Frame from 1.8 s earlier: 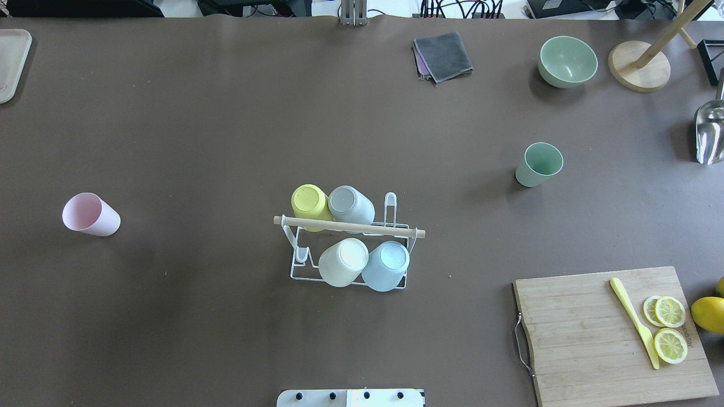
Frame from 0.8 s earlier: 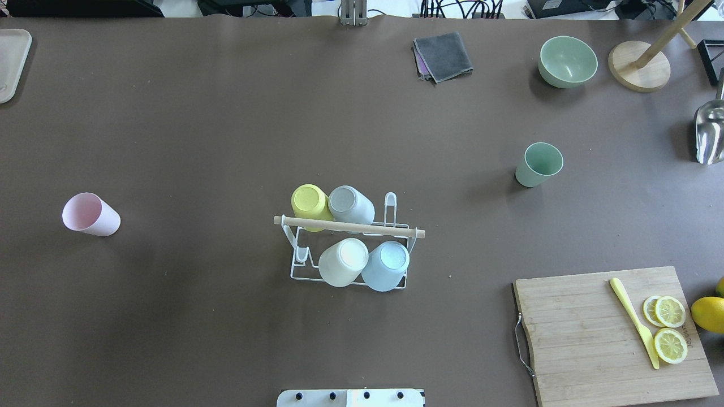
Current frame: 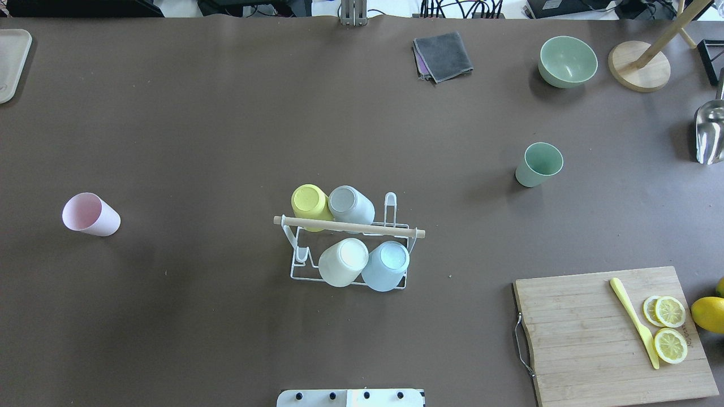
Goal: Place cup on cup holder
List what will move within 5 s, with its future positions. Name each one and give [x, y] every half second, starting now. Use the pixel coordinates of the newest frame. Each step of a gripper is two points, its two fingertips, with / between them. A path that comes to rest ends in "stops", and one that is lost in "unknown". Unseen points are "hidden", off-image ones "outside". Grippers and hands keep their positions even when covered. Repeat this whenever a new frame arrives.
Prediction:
robot's left gripper: outside outside outside outside outside outside outside outside outside/[3, 119] outside/[23, 120] [28, 130]/[72, 132]
robot's right gripper: outside outside [648, 136]/[691, 123] [583, 127]/[622, 109] [532, 117]/[566, 96] [507, 138]/[533, 111] [506, 163]/[524, 132] [510, 181]/[522, 147] [520, 192]/[530, 159] [530, 195]/[538, 161] [538, 195]/[545, 161]

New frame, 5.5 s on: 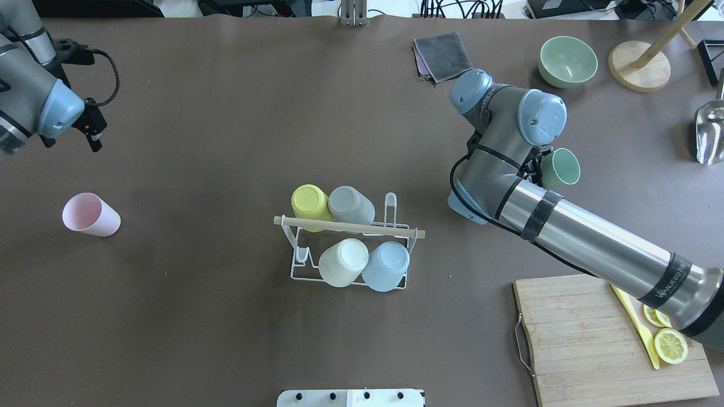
green cup: [558, 170] [571, 166] [592, 153] hidden hidden hidden [600, 125] [584, 119] [558, 114] [532, 110] [490, 118]
robot's left gripper: [60, 146]/[102, 150] [71, 158]/[112, 167] [72, 162]/[111, 174] [84, 178]/[122, 190] [92, 184]/[129, 196] [94, 186]/[131, 198] [95, 190]/[131, 203] [96, 197]/[131, 209] [90, 201]/[125, 215] stops
robot's right gripper: [546, 196]/[552, 162] [557, 192]/[561, 166] [581, 177]/[586, 152] [607, 154]/[616, 128] [615, 156]/[623, 128] [605, 161]/[611, 132] [596, 145]/[602, 116] [574, 144]/[578, 115] [542, 138]/[545, 109] [507, 127]/[514, 97] [482, 114]/[492, 86]

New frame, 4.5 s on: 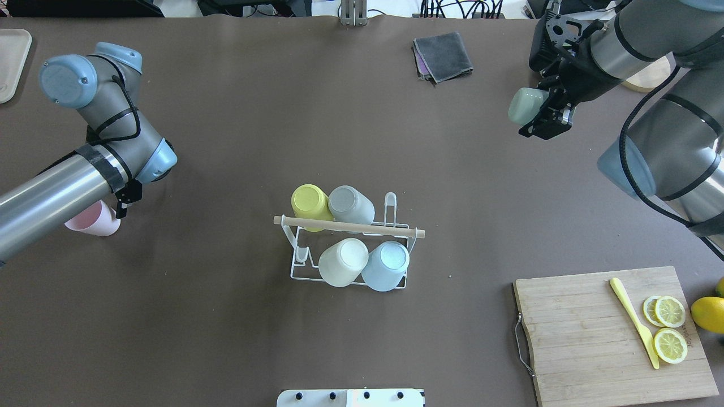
green cup: [532, 110] [490, 118] [447, 126] [405, 135] [398, 143] [392, 153] [388, 166] [384, 179] [382, 182] [385, 196] [391, 210]
pink cup: [90, 214] [90, 214] [90, 214] [90, 215] [88, 216] [83, 205] [72, 175] [60, 144] [87, 122] [133, 100] [166, 75]
robot's left gripper: [90, 203]/[125, 217] [90, 205]/[124, 220] [90, 208]/[123, 223] [94, 214]/[125, 228] [94, 219]/[118, 231] [81, 208]/[107, 221] [67, 175]/[93, 192] [65, 134]/[88, 153] [114, 105]/[135, 125] [151, 81]/[173, 99] [174, 62]/[194, 76]
robot's right gripper: [507, 127]/[513, 97] [481, 114]/[492, 86] [432, 123]/[446, 98] [379, 141]/[396, 119] [370, 150]/[388, 126] [359, 176]/[377, 150] [357, 188]/[375, 162] [359, 190]/[376, 163] [355, 191]/[373, 164] [355, 197]/[379, 161] [356, 197]/[380, 161]

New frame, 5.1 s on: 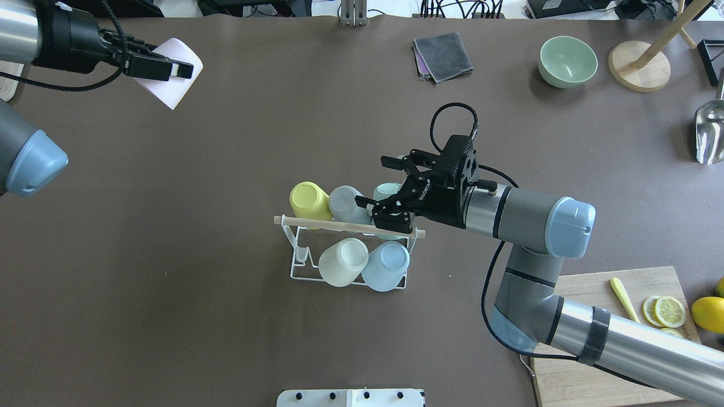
pink cup: [169, 72] [178, 66] [211, 110] [237, 149] [256, 210] [282, 237] [291, 238] [295, 236] [299, 233] [301, 236] [303, 240]
robot's left gripper: [175, 60]/[195, 74] [184, 50]/[198, 67] [228, 75]/[244, 100] [246, 145]/[267, 175] [271, 212]/[297, 242] [287, 218]/[313, 248] [290, 218]/[316, 248] [294, 214]/[320, 244] [297, 210]/[323, 238] [304, 212]/[329, 240] [305, 214]/[330, 242]
robot's right gripper: [356, 197]/[380, 161] [354, 192]/[379, 156] [353, 184]/[382, 147] [387, 187]/[416, 153] [479, 135]/[514, 113] [601, 107]/[645, 99] [720, 142]/outside outside outside outside outside

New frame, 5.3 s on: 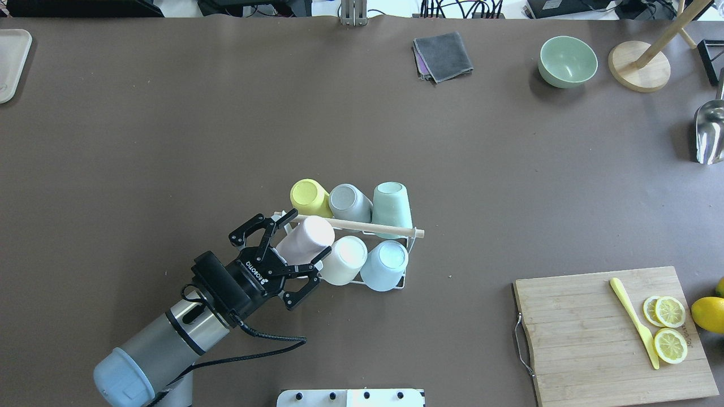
robot's left gripper: [294, 210]/[329, 248] [269, 204]/[306, 248] [270, 169]/[303, 215] [235, 106]/[266, 145] [159, 68]/[198, 97] [86, 88]/[131, 106] [11, 119]/[61, 127] outside outside outside outside

